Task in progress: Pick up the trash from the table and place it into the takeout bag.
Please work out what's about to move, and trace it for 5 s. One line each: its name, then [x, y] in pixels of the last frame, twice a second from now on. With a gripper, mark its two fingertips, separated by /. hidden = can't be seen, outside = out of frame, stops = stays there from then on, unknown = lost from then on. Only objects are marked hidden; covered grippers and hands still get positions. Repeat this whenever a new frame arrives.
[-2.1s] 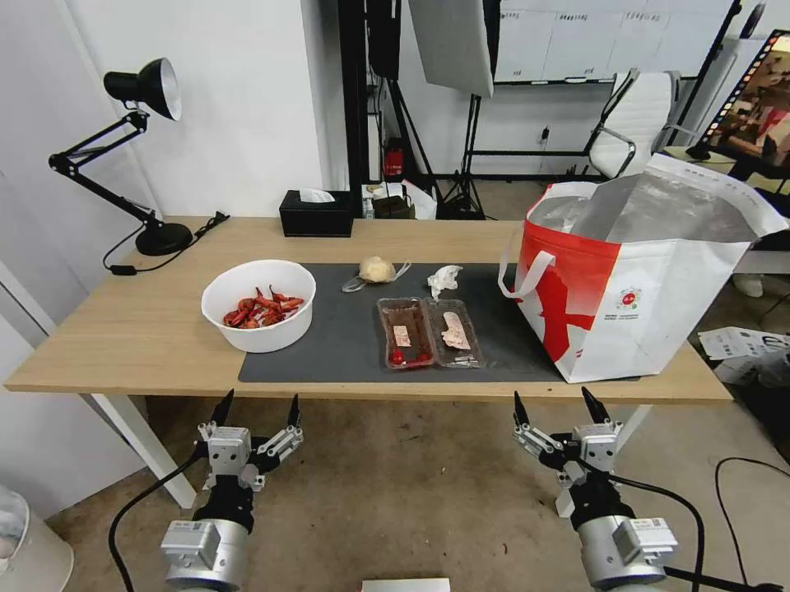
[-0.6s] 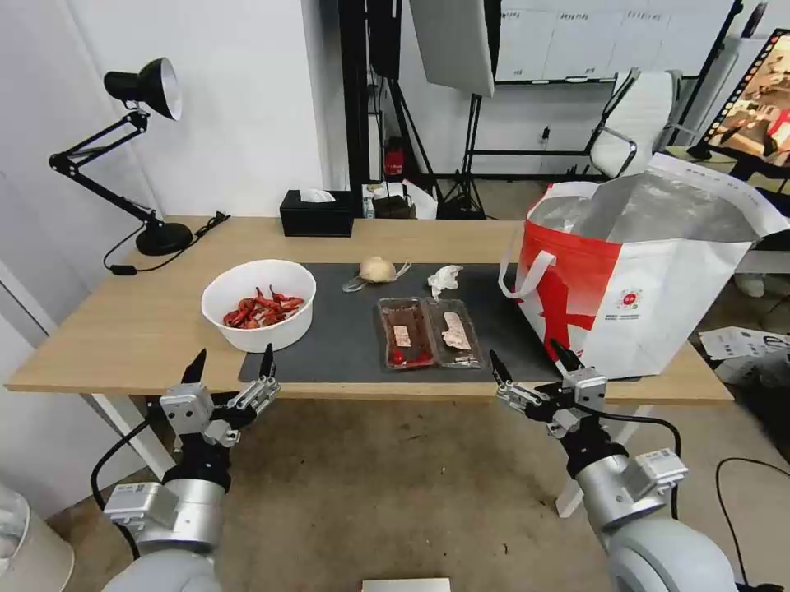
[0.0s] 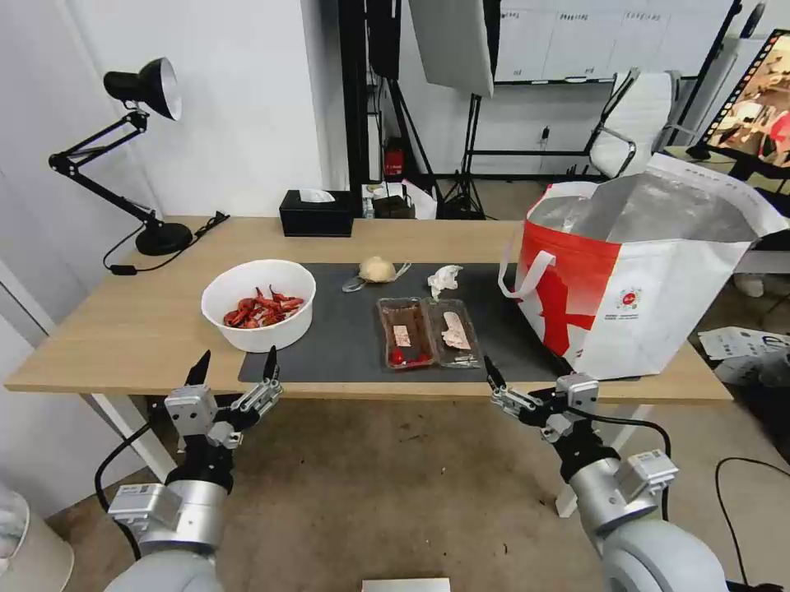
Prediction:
clear plastic clamshell food container: [430, 333] [430, 333] [430, 333] [430, 333] [430, 333] [430, 333] [428, 329] [410, 322] [401, 326] stops
robot's left gripper: [206, 356]/[274, 349] [215, 352]/[281, 348] [225, 353]/[288, 348] [225, 359]/[287, 353] [221, 367]/[284, 361] [218, 368]/[281, 362] [215, 370]/[279, 364] [213, 368]/[277, 362] [206, 371]/[270, 364] [215, 361]/[278, 354] [236, 366]/[291, 354]
robot's right gripper: [546, 350]/[487, 359] [499, 373]/[469, 343] [475, 380]/[461, 337] [446, 365]/[429, 324] [436, 373]/[416, 332] [438, 371]/[418, 329] [452, 361]/[434, 319] [435, 321]/[408, 291] [409, 322]/[381, 287] [395, 257]/[370, 269] [384, 281]/[381, 284]

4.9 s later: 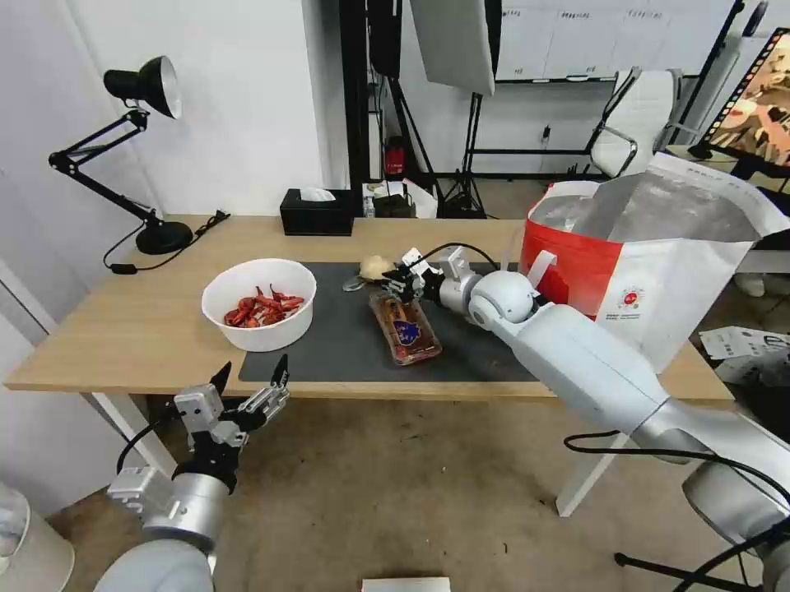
clear plastic clamshell food container: [405, 327] [405, 327] [409, 327] [409, 328] [411, 328] [410, 328] [410, 327] [411, 326] [411, 324] [468, 224] [525, 125]
robot's left gripper: [229, 366]/[287, 356] [292, 358]/[334, 341] [350, 344]/[386, 327] [368, 336]/[403, 317] [378, 328]/[413, 310] [378, 334]/[412, 314] [385, 342]/[414, 320] [392, 334]/[403, 325] [398, 324]/[398, 324] [349, 216]/[349, 216] [511, 127]/[511, 127]
robot's right gripper: [385, 276]/[379, 282] [385, 294]/[385, 294] [395, 289]/[395, 289] [404, 300]/[404, 301] [407, 303]/[407, 303] [405, 300]/[405, 300] [403, 301]/[403, 301] [402, 301]/[402, 301] [406, 274]/[406, 275] [463, 285]/[439, 289] [501, 302]/[453, 314]

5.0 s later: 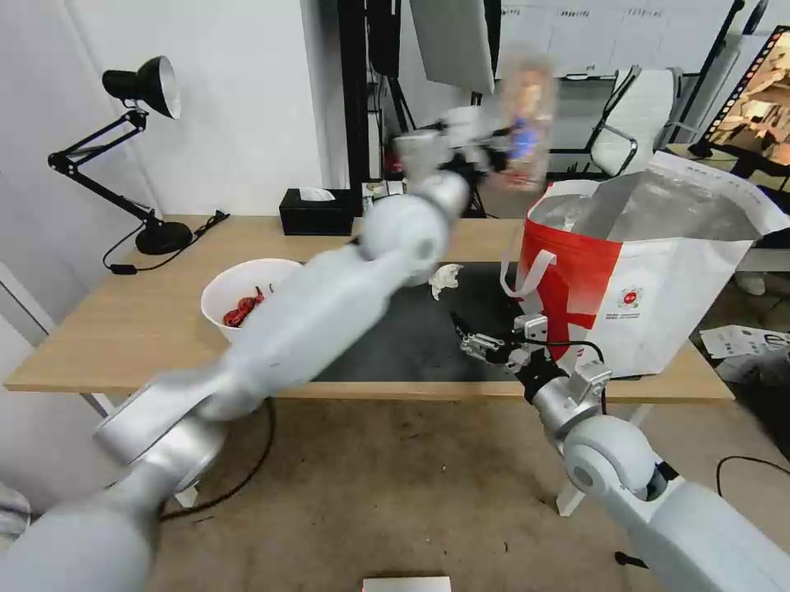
clear plastic clamshell food container: [525, 125] [607, 153] hidden hidden hidden hidden hidden hidden hidden hidden hidden
robot's left gripper: [511, 127]/[511, 127] [616, 159]/[616, 159] [612, 163]/[632, 181] [463, 164]/[514, 195] [295, 252]/[351, 277] [235, 359]/[296, 374] [235, 398]/[295, 410] stops
robot's right gripper: [501, 302]/[453, 314] [508, 305]/[459, 318] [513, 312]/[464, 324] [531, 313]/[479, 326] [548, 340]/[488, 355] [558, 399]/[496, 411] [552, 417]/[491, 429] [495, 370]/[446, 385] [452, 281]/[407, 295] [455, 257]/[412, 261] [457, 274]/[415, 274]

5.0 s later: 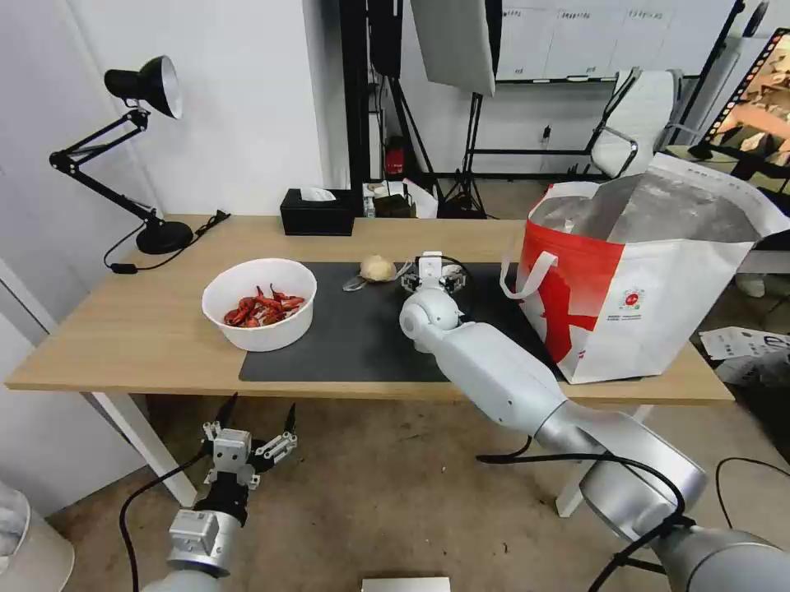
crumpled white tissue: [443, 280] [443, 279] [442, 279] [440, 238] hidden hidden hidden hidden hidden hidden hidden
robot's left gripper: [234, 397]/[295, 406] [239, 399]/[299, 408] [244, 401]/[304, 411] [247, 399]/[306, 409] [249, 402]/[308, 413] [254, 399]/[314, 411] [255, 397]/[315, 408] [257, 396]/[317, 409] [255, 388]/[316, 399] [233, 381]/[297, 388] [236, 385]/[300, 393]
robot's right gripper: [457, 274]/[415, 274] [454, 283]/[420, 281] [441, 281]/[430, 280] [432, 256]/[432, 256] [531, 140]/[531, 140] [609, 180]/[591, 179] [626, 178]/[570, 187] [621, 201]/[559, 195] [587, 162]/[527, 158] [536, 258]/[479, 276] [542, 397]/[487, 407]

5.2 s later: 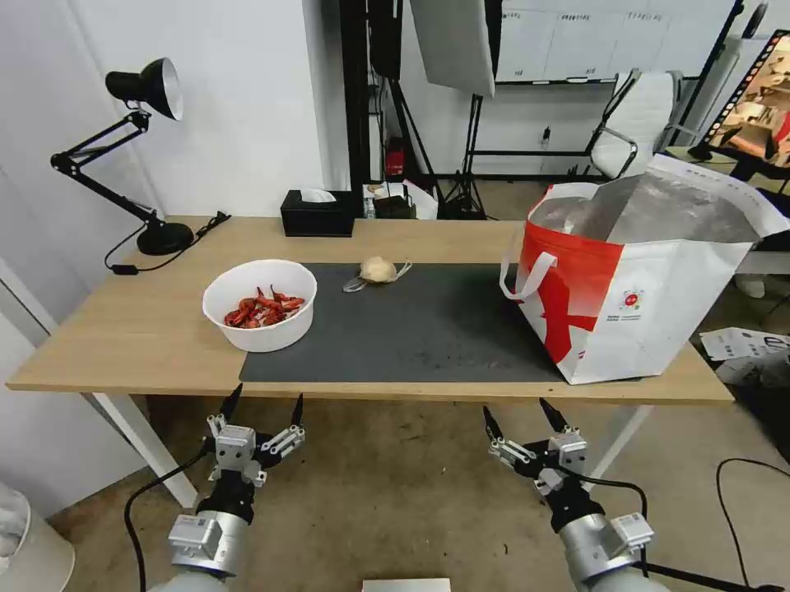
beige face mask with ear loops: [377, 271] [377, 271] [377, 271] [377, 271] [377, 271] [377, 271] [377, 271] [397, 240] [431, 187] [581, 160] hidden
robot's left gripper: [239, 388]/[302, 396] [246, 394]/[307, 404] [247, 398]/[308, 408] [248, 392]/[309, 403] [237, 402]/[299, 410] [230, 404]/[292, 411] [229, 404]/[293, 411] [230, 405]/[293, 411] [233, 401]/[297, 408] [239, 401]/[303, 409] [246, 401]/[310, 410]
robot's right gripper: [541, 401]/[486, 409] [539, 399]/[485, 408] [536, 397]/[482, 406] [489, 302]/[445, 315] [413, 236]/[374, 245] [395, 246]/[358, 260] [395, 258]/[361, 271] [387, 263]/[372, 268] [440, 179]/[436, 180] [598, 165]/[593, 165] [622, 184]/[590, 188]

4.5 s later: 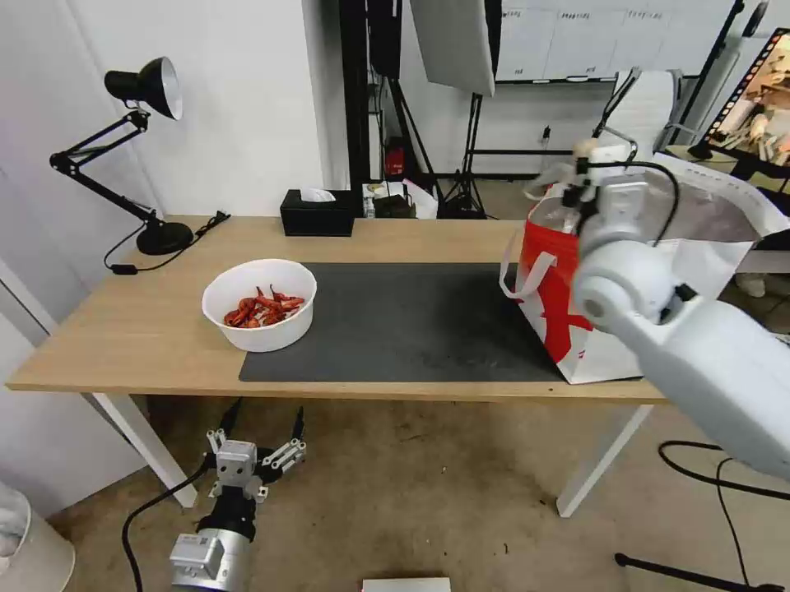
robot's left gripper: [239, 401]/[303, 409] [246, 401]/[310, 410] [246, 402]/[311, 412] [244, 397]/[310, 407] [219, 398]/[290, 403] [227, 406]/[295, 412] [233, 407]/[299, 415] [206, 367]/[275, 371] [179, 308]/[239, 305] [174, 299]/[222, 290] [186, 309]/[230, 296]
robot's right gripper: [598, 165]/[593, 165] [622, 184]/[590, 188] [643, 185]/[574, 194] [647, 182]/[575, 186] [531, 256]/[478, 273] [553, 391]/[499, 405] [545, 401]/[492, 413] stops

